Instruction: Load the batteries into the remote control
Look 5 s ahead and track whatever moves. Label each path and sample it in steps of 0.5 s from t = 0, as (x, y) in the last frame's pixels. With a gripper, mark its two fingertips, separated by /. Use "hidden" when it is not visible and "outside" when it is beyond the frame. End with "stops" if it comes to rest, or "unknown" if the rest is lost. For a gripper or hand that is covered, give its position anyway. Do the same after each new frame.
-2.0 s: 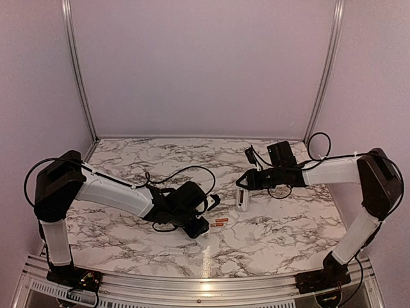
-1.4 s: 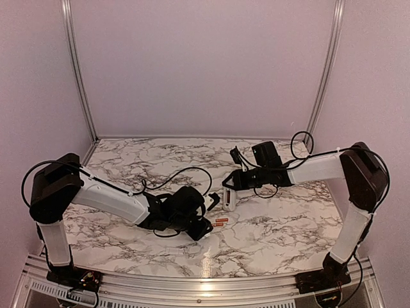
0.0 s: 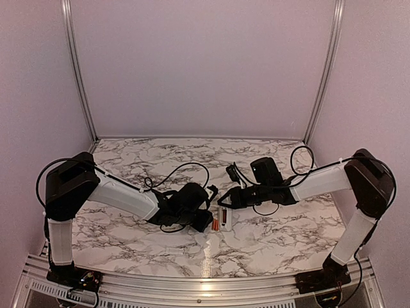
white remote control: (225, 217) (231, 214) (237, 212) (239, 212) (239, 212) (239, 206) (230, 201) (226, 212) (224, 215) stops
orange battery: (214, 225) (215, 225) (216, 225) hidden hidden (204, 207) hidden hidden hidden hidden hidden
orange battery: (217, 225) (217, 225) (218, 225) (222, 226) (228, 227) stops
left gripper: (209, 228)/(213, 219) (212, 229)/(215, 220) (215, 231)/(217, 221) (210, 231)/(213, 221) (204, 231)/(208, 222) (203, 219)/(205, 213) (214, 210)/(214, 207) (218, 213)/(218, 210) (220, 217)/(220, 213) stops
right gripper: (217, 203)/(221, 200) (224, 200)/(228, 198) (230, 197)/(234, 195) (231, 197)/(235, 195) (231, 198)/(235, 195) (231, 193)/(235, 190) (223, 189)/(227, 187) (219, 200)/(223, 197) stops

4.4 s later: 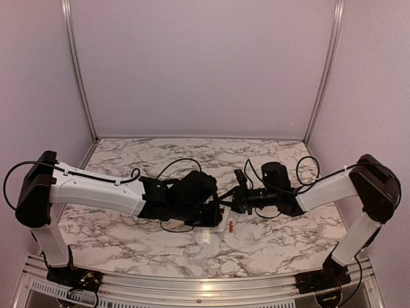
white remote control: (223, 215) (222, 215) (222, 216) (222, 216) (222, 219) (223, 222) (224, 224) (224, 227) (223, 229) stops
left gripper: (222, 219)/(222, 216) (221, 219)/(222, 216) (220, 219)/(221, 216) (219, 219)/(220, 216) (221, 217)/(225, 210) (222, 215)/(229, 204) (223, 216)/(232, 201) (223, 235)/(225, 223) (221, 245)/(222, 235) (220, 247)/(221, 239) (224, 243)/(223, 237)
right gripper: (218, 201)/(222, 198) (218, 202)/(222, 199) (218, 203)/(222, 200) (218, 204)/(222, 200) (218, 206)/(222, 202) (218, 209)/(221, 205) (217, 211)/(221, 207) (215, 213)/(218, 209) (213, 216)/(217, 211) stops

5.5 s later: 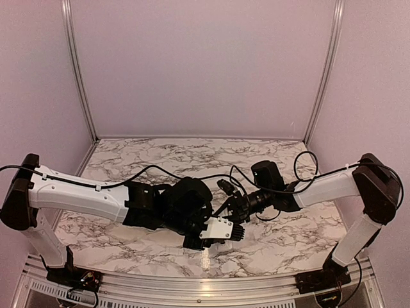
white remote control: (222, 232) (222, 230) (222, 229) (222, 226) (222, 223) (223, 222) (224, 220) (224, 214) (226, 209) (227, 204) (240, 200)
orange battery: hidden hidden hidden hidden hidden (221, 226) (223, 224) (222, 219) (223, 213) (225, 208) (238, 203)
left gripper: (224, 243)/(223, 237) (224, 239)/(223, 234) (223, 238)/(223, 232) (223, 235)/(223, 229) (224, 232)/(223, 226) (224, 232)/(223, 225) (217, 230)/(212, 216) (206, 221)/(194, 197) (221, 214)/(218, 205) (227, 212)/(225, 207) (229, 212)/(225, 207)
right gripper: (212, 218)/(216, 214) (212, 215)/(216, 211) (213, 213)/(217, 208) (215, 209)/(219, 205) (215, 207)/(219, 203) (216, 206)/(220, 201) (216, 205)/(220, 201) (216, 202)/(220, 199) (217, 196)/(221, 193) (219, 193)/(223, 190) (234, 187)/(238, 185)

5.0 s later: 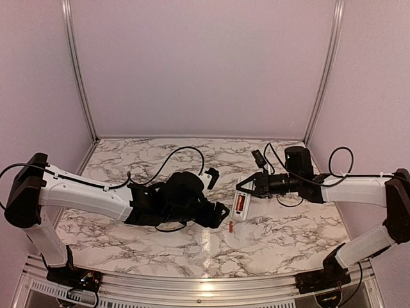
white remote control: (242, 200) (267, 196) (269, 196) (269, 197) (267, 199) (264, 202) (261, 201) (261, 197) (262, 196) stops
orange battery: (239, 203) (264, 198) (266, 198) (266, 199) (264, 202) (261, 206) (258, 204) (258, 200) (260, 199) stops
orange battery: (231, 227) (231, 227) hidden hidden hidden hidden hidden (200, 237) stops
left gripper: (229, 212)/(225, 207) (233, 222)/(237, 212) (232, 232)/(237, 223) (222, 237)/(229, 230) (203, 242)/(211, 237) (195, 241)/(204, 239) (194, 229)/(203, 223) (208, 218)/(212, 207) (207, 233)/(210, 225) (187, 250)/(194, 243) (189, 246)/(197, 239)
right gripper: (236, 187)/(240, 184) (263, 184)/(267, 181) (266, 183)/(270, 180) (265, 184)/(269, 181) (263, 187)/(267, 185) (259, 191)/(263, 188) (256, 190)/(260, 187) (256, 185)/(260, 183) (258, 184)/(262, 181) stops

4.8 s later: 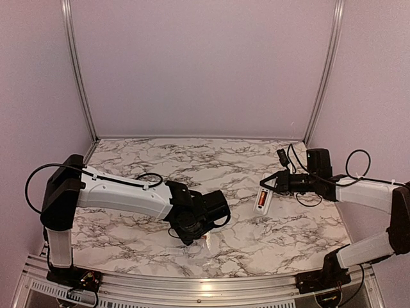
white remote control: (265, 194) (265, 194) (266, 193) (266, 194) (266, 194) (266, 195) (265, 195) (253, 197) (236, 198) (229, 194) (229, 192)
orange battery: (261, 198) (263, 197) (264, 196) (264, 197) (263, 198) (263, 198) (262, 199) (250, 201) (233, 201) hidden (226, 197)
orange battery: (200, 237) hidden (204, 235) (207, 234) (210, 231) (212, 231) hidden (211, 192) hidden hidden hidden
left gripper: (188, 245)/(196, 238) (190, 246)/(199, 240) (193, 241)/(202, 235) (198, 236)/(206, 231) (204, 232)/(210, 228) (207, 232)/(214, 229) (210, 231)/(217, 230) (212, 202)/(216, 194) (226, 192)/(230, 185) (233, 192)/(236, 186) (230, 191)/(233, 184)
right gripper: (259, 184)/(263, 181) (261, 182)/(265, 180) (263, 182)/(266, 179) (262, 183)/(266, 180) (262, 184)/(266, 181) (262, 184)/(266, 181) (261, 184)/(265, 181) (248, 186)/(251, 183) (231, 185)/(235, 182) (223, 179)/(227, 177) (223, 177)/(227, 174)

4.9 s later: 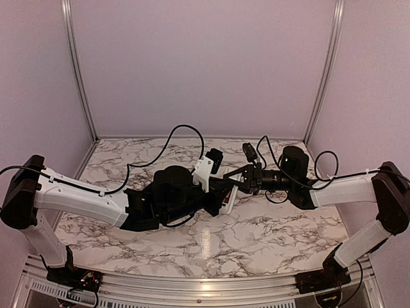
white remote control: (229, 193) (229, 190) (228, 192) (227, 194) (228, 194) (228, 195) (227, 191) (229, 199) (215, 207) (226, 199) (242, 189)
orange battery: (226, 197) hidden (225, 198) (225, 197) (225, 198) (224, 199) (224, 194) (226, 201) (210, 211) (221, 201) (238, 189)
orange battery: hidden hidden hidden (227, 198) (227, 199) (227, 199) (227, 195) (228, 201) (212, 210) (222, 200) (239, 189)
left gripper: (230, 191)/(233, 184) (229, 192)/(233, 185) (229, 194)/(232, 188) (226, 196)/(229, 190) (226, 196)/(229, 190) (225, 196)/(228, 189) (209, 202)/(211, 196) (205, 221)/(207, 217) (205, 225)/(207, 220) (203, 224)/(205, 219) (202, 224)/(204, 218)
right gripper: (223, 177)/(227, 175) (223, 175)/(227, 173) (222, 178)/(226, 176) (222, 180)/(226, 177) (222, 180)/(226, 178) (222, 181)/(225, 178) (222, 179)/(225, 176) (223, 187)/(227, 185) (217, 197)/(220, 193) (226, 191)/(229, 187) (235, 182)/(240, 179)

